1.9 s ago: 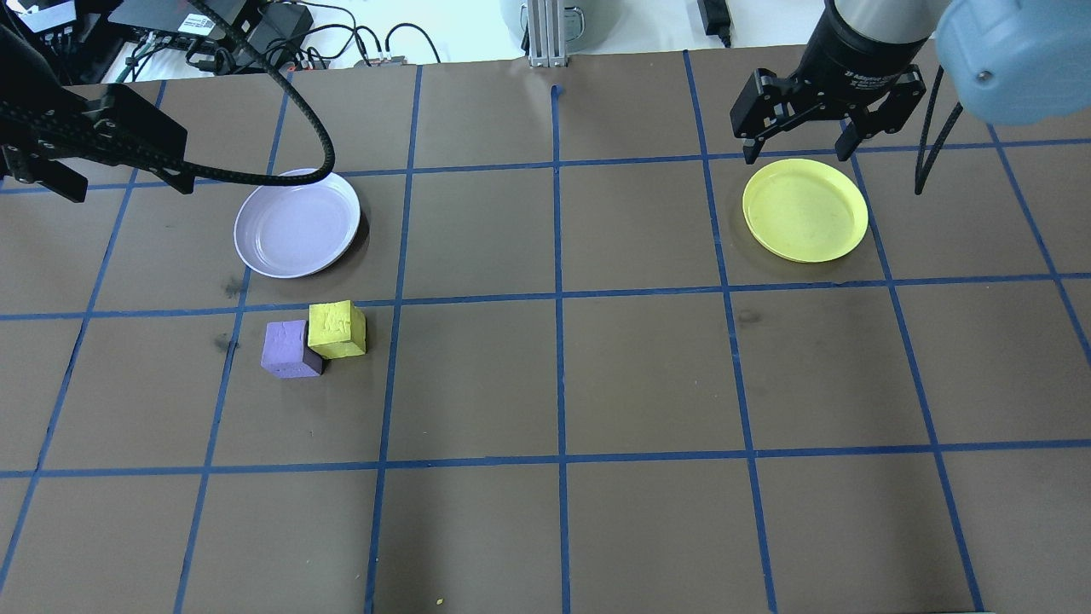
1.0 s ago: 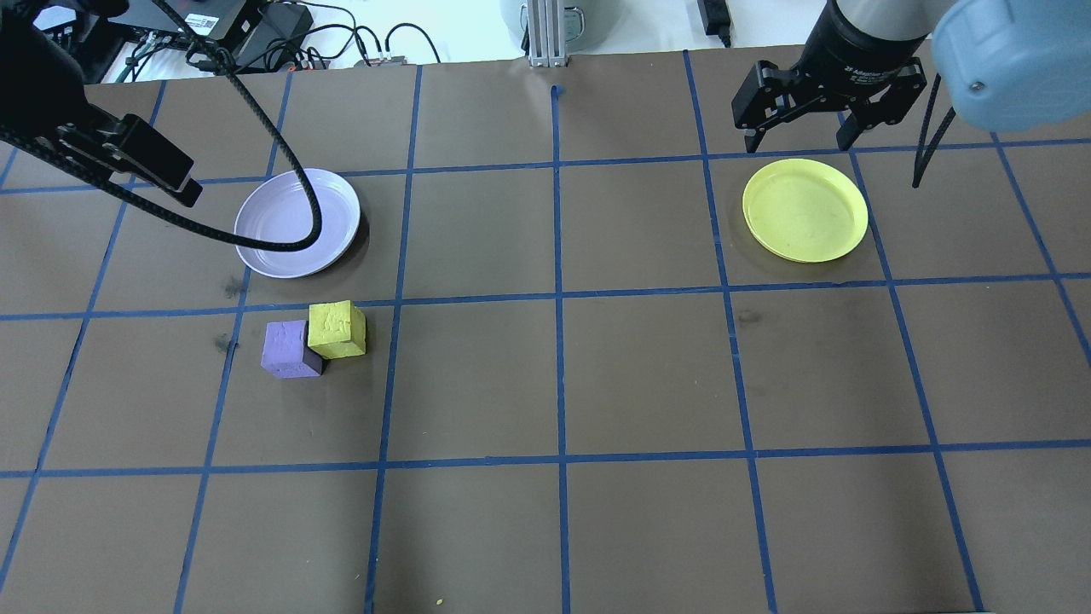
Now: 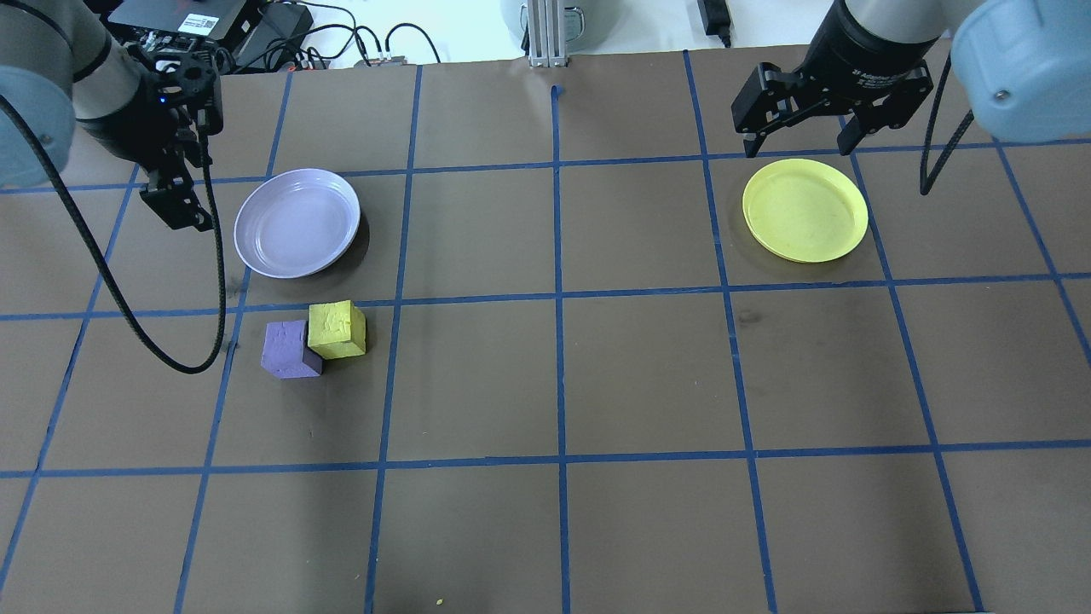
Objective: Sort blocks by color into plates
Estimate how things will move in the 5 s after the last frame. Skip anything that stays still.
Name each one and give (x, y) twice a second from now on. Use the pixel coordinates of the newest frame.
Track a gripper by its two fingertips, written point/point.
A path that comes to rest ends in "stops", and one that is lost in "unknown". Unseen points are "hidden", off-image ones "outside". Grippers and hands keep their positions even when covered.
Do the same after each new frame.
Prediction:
robot's left gripper: (205, 166)/(208, 225) (236, 220)/(254, 273) (260, 237)/(272, 290) (263, 266)/(262, 321) (273, 297)/(268, 353) (277, 311)/(262, 367) (275, 318)/(261, 374) (284, 322)/(273, 378) (289, 322)/(275, 378) (288, 339)/(283, 372) (291, 352)/(291, 352)
robot's right gripper: (751, 149)/(840, 148) (756, 152)/(845, 149) (788, 174)/(883, 168) (811, 175)/(914, 167) (787, 189)/(887, 185) (801, 191)/(903, 184) stops

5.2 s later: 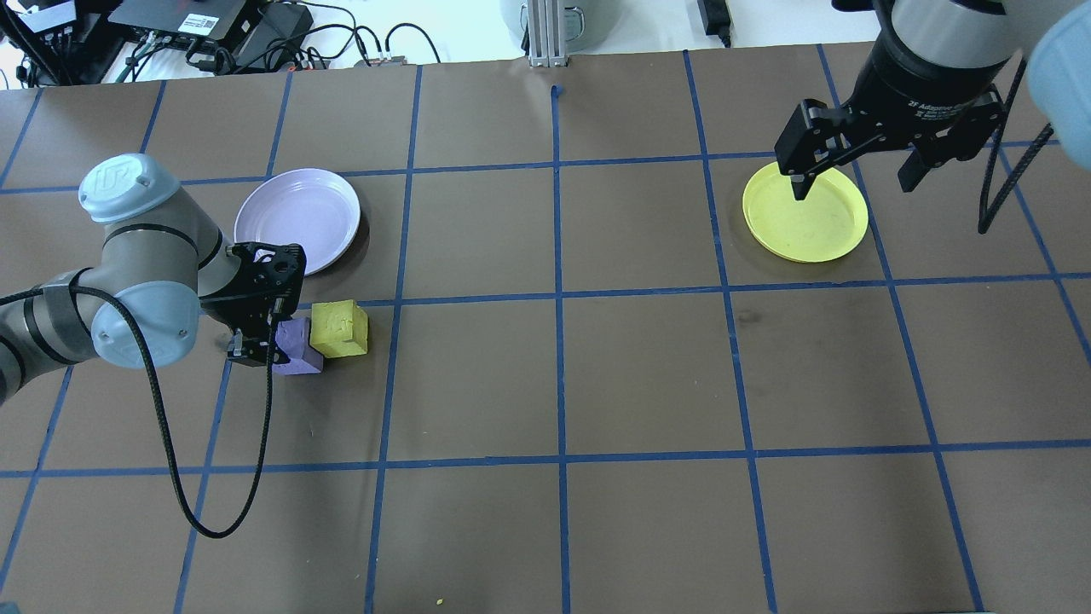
purple block: (295, 346) (278, 318) (254, 233) (257, 213) (268, 209) (283, 212) (296, 211) (289, 203) stops
robot's left gripper: (288, 347)/(288, 347) (268, 322)/(268, 322) (244, 234)/(244, 234) (243, 201)/(243, 201) (261, 207)/(261, 207) (279, 206)/(277, 212) (292, 188)/(286, 223) (278, 167)/(274, 214) (261, 156)/(261, 204) (195, 127)/(236, 167) (241, 220)/(307, 213)
robot's right gripper: (800, 191)/(901, 184) (800, 191)/(900, 184) (801, 187)/(901, 180) (799, 179)/(900, 172) (799, 180)/(899, 173) (801, 179)/(901, 172) (799, 179)/(899, 172) (799, 179)/(899, 172) (802, 177)/(903, 170) (800, 158)/(900, 152) (798, 155)/(899, 150)

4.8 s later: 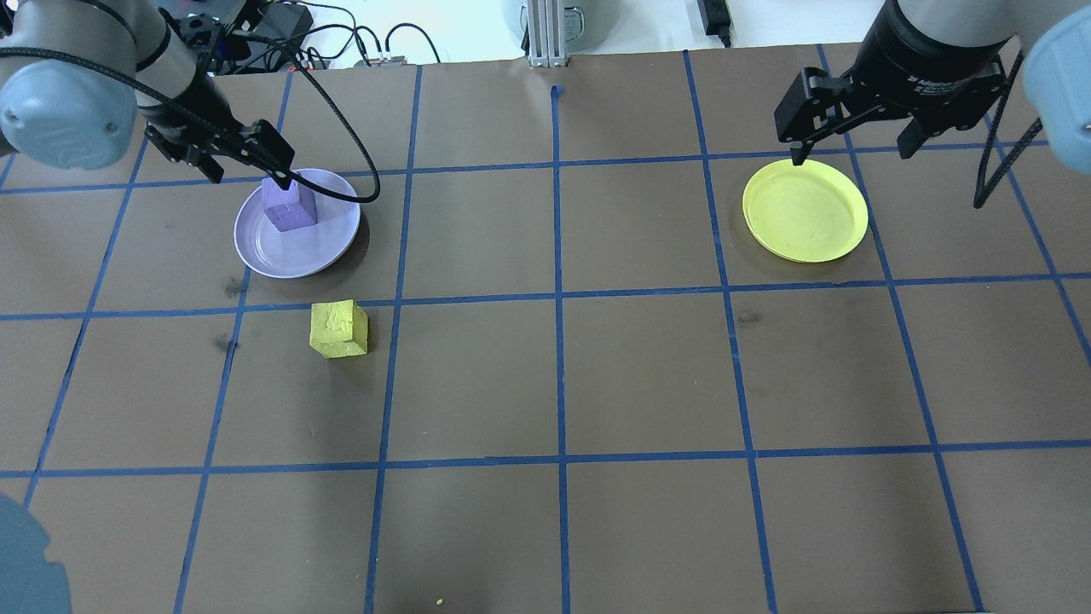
yellow block: (339, 329) (339, 329) (339, 329) (339, 329) (339, 329) (339, 325) (383, 313) (504, 348) (616, 341) (635, 327) (628, 323)
robot's left gripper: (224, 178)/(288, 185) (267, 282)/(331, 263) (299, 307)/(359, 291) (308, 320)/(367, 309) (330, 341)/(353, 337) (340, 333)/(340, 333) (374, 318)/(374, 318) (507, 354)/(507, 354) (622, 350)/(622, 350) (645, 327)/(645, 327) (627, 327)/(631, 326)
robot's right gripper: (798, 156)/(899, 150) (799, 155)/(900, 150) (799, 155)/(900, 150) (797, 157)/(897, 152) (796, 157)/(896, 152) (794, 160)/(892, 154) (798, 164)/(897, 159) (796, 168)/(895, 163) (793, 175)/(891, 170) (793, 179)/(890, 173) (801, 185)/(902, 179)

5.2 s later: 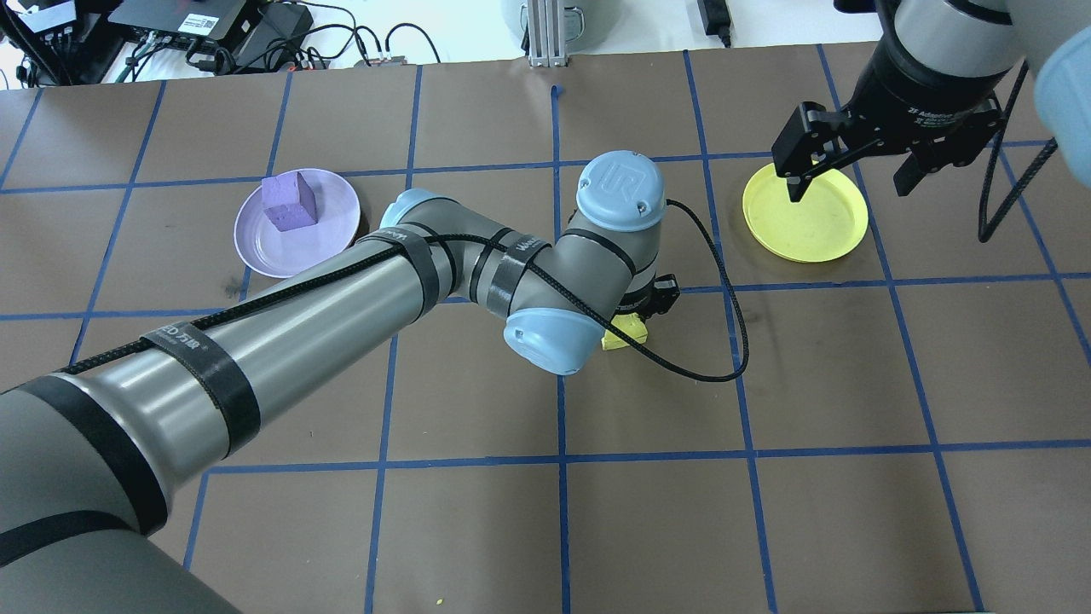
yellow block: (622, 324) (623, 322) (624, 319) (624, 319) (624, 319) (624, 319) (624, 319) (624, 319) (624, 319) (622, 312) (642, 274)
robot's left gripper: (606, 333)/(644, 325) (596, 335)/(658, 321) (603, 305)/(668, 289) (520, 239)/(593, 230) (313, 208)/(401, 206) (224, 151)/(333, 148) (171, 134)/(284, 128) (150, 125)/(267, 118) (142, 118)/(261, 110) (156, 128)/(272, 121) (163, 143)/(277, 137)
robot's right gripper: (796, 193)/(896, 188) (789, 194)/(888, 189) (789, 193)/(888, 189) (772, 186)/(866, 182) (696, 205)/(778, 199) (601, 262)/(673, 250) (591, 300)/(657, 287) (592, 330)/(656, 319) (620, 330)/(620, 330) (614, 312)/(614, 312) (638, 267)/(638, 267)

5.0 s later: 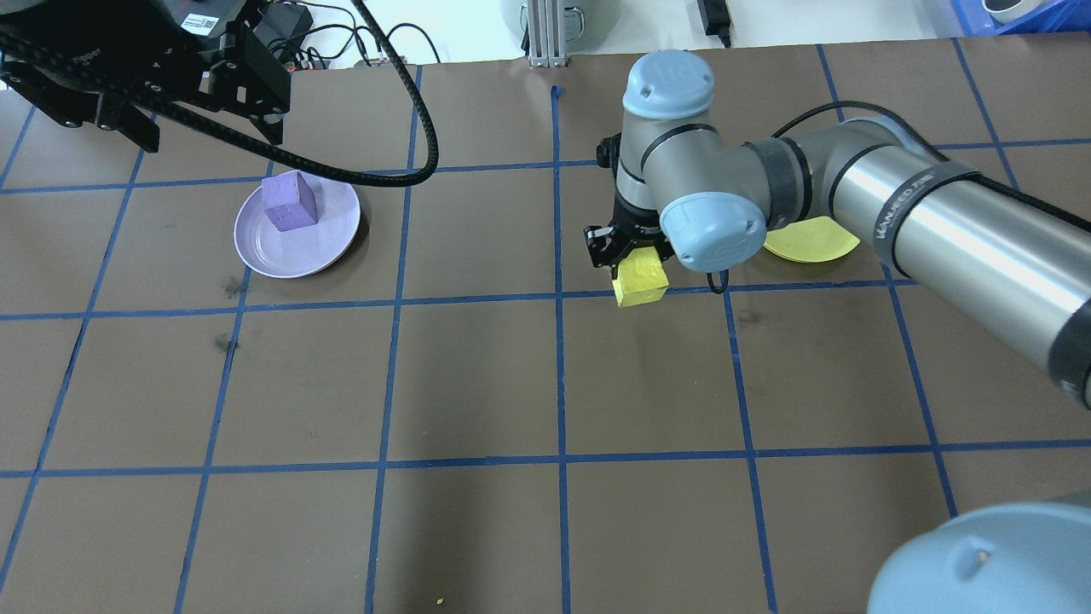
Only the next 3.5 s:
yellow block: (639, 278) (694, 230) (785, 178) (800, 190) (804, 198) stops
robot's right gripper: (632, 275)/(632, 275) (712, 195)/(712, 195) (780, 171)/(780, 171) (766, 191)/(822, 173) (775, 195)/(829, 177) (798, 168)/(867, 157) (793, 181)/(883, 183) (775, 215)/(876, 219)

